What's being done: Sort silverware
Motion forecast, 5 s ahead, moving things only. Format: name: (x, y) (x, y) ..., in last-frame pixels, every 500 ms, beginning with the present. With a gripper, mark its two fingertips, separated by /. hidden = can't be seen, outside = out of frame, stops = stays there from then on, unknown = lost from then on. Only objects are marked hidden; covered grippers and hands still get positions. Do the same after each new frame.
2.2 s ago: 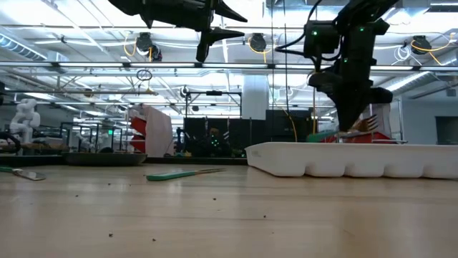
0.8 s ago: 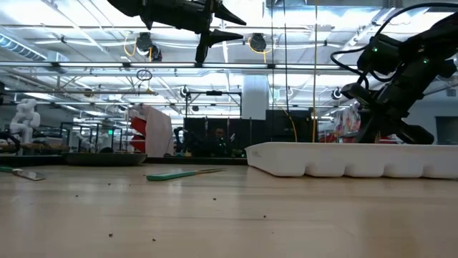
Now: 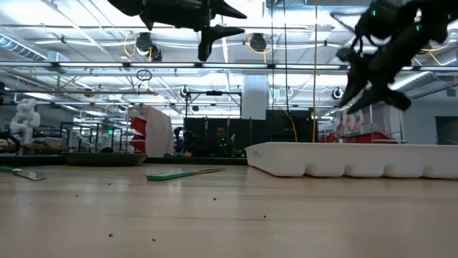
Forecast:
robot's left gripper: (245, 32)/(247, 19) outside (89, 87)/(81, 83) (57, 133)/(69, 131) (23, 131)/(42, 133) (16, 139)/(40, 141) (14, 153)/(38, 154) (45, 158)/(58, 159) (42, 156)/(29, 157) (38, 133)/(22, 129) (47, 116)/(42, 107)
robot's right gripper: (339, 110)/(345, 115) (350, 65)/(354, 69) (362, 70)/(366, 74) (362, 70)/(367, 74) (362, 70)/(367, 74) (364, 71)/(367, 74) (366, 72)/(369, 75) (367, 72)/(370, 75) (364, 71)/(367, 74) (363, 70)/(367, 74) (300, 51)/(303, 59)

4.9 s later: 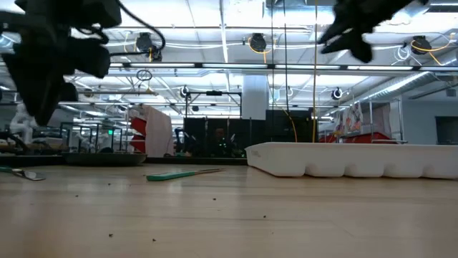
green-handled knife: (16, 173) (16, 173) (16, 173) (40, 173) (80, 173) (117, 174) (141, 174) (141, 174) (141, 174) (146, 173) (156, 160)
green-handled knife: (185, 174) (185, 174) (185, 174) (186, 174) (187, 175) (190, 175) (202, 174) (202, 174) (202, 174) (206, 174) (210, 174)
robot's left gripper: (39, 125)/(32, 117) (25, 123)/(26, 121) (13, 150)/(23, 155) (3, 156)/(7, 158) (9, 169)/(9, 169) (109, 165)/(109, 165) (138, 147)/(138, 146) (131, 153)/(117, 152) (133, 170)/(113, 171) (123, 189)/(119, 189) (120, 169)/(118, 169)
robot's right gripper: (317, 47)/(320, 55) (275, 84)/(277, 92) (278, 68)/(280, 78) (280, 67)/(282, 77) (292, 70)/(294, 80) (297, 70)/(298, 80) (303, 62)/(303, 74) (306, 50)/(306, 63) (303, 55)/(304, 67) (304, 54)/(306, 66) outside/(316, 3)

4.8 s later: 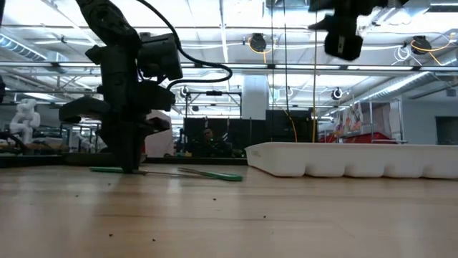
green-handled knife: (152, 173) (162, 142) (210, 120) (259, 97) (300, 78) (310, 71) (319, 61) (327, 54) (328, 71) (365, 83) (379, 94)
robot's left gripper: (123, 182)/(121, 182) (129, 145)/(127, 144) (212, 82)/(211, 82) (252, 78)/(252, 79) (283, 83)/(282, 84) (292, 75)/(291, 76) (298, 66)/(298, 67) (304, 59)/(304, 60) (302, 59)/(301, 60) (279, 62)/(280, 62) (279, 22)/(279, 22)
robot's right gripper: (308, 14)/(308, 29) outside outside (386, 41)/(387, 50) (376, 22)/(377, 29) (345, 44)/(348, 56) (330, 47)/(332, 62) (329, 56)/(329, 59) (336, 67)/(336, 67) (369, 82)/(369, 82) (385, 91)/(385, 91)

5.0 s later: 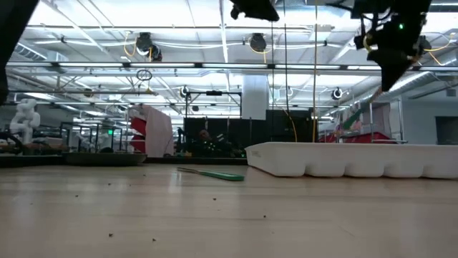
green-handled knife: (379, 94) (384, 110) (381, 116) (377, 120) hidden hidden hidden hidden hidden hidden hidden
robot's left gripper: (279, 22)/(279, 22) outside outside outside outside outside outside (199, 47)/(198, 47) (182, 135)/(177, 136) (210, 138)/(195, 144) (219, 150)/(202, 157)
robot's right gripper: (385, 91)/(385, 91) (391, 108)/(391, 108) (384, 117)/(384, 117) (384, 128)/(384, 128) (391, 156)/(391, 156) (393, 169)/(393, 169) (387, 167)/(399, 166) (358, 101)/(368, 102) (324, 45)/(330, 53) (322, 50)/(329, 57) (322, 51)/(330, 58)

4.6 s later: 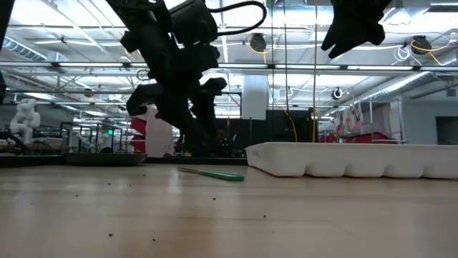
green-handled knife: (210, 174) (210, 174) (210, 174) (213, 174) (204, 174) (195, 173) (195, 173) (196, 173) (207, 167) (227, 139) (248, 110)
robot's left gripper: (214, 137)/(198, 143) (219, 154)/(202, 161) (208, 189)/(192, 194) (206, 190)/(205, 190) (197, 158)/(197, 158) (176, 62)/(175, 61) (159, 17)/(159, 17) stops
robot's right gripper: (322, 50)/(329, 57) (323, 51)/(330, 58) (325, 52)/(333, 60) (319, 41)/(326, 52) (321, 40)/(327, 51) (274, 95)/(279, 104) (201, 142)/(213, 145) (188, 186)/(204, 185) (208, 201)/(209, 201) (211, 163)/(211, 163) (199, 109)/(199, 109)

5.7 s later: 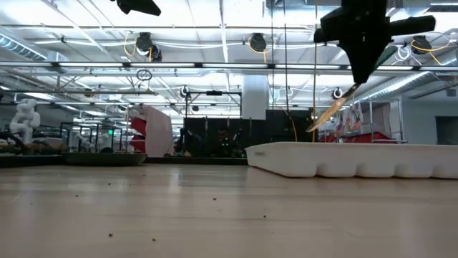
green-handled knife: (354, 87) (352, 97) (364, 83) (378, 63) (392, 44) (368, 51) (354, 45) (344, 41) (341, 37) (338, 41) (336, 44)
robot's left gripper: (160, 16)/(160, 15) (162, 20)/(162, 19) (200, 13)/(200, 11) (270, 20)/(270, 18) (294, 33)/(293, 26) (314, 34)/(312, 13) (336, 40)/(333, 15) (334, 44)/(332, 19) (331, 56)/(331, 31) (335, 42)/(334, 21) (334, 45)/(334, 44)
robot's right gripper: (362, 82)/(362, 82) (361, 83)/(361, 83) (371, 81)/(371, 81) (387, 57)/(387, 57) (400, 44)/(400, 45) (373, 50)/(373, 50) (360, 46)/(360, 46) (349, 42)/(349, 42) (346, 39)/(346, 39) (341, 47)/(341, 47) (332, 46)/(332, 45)

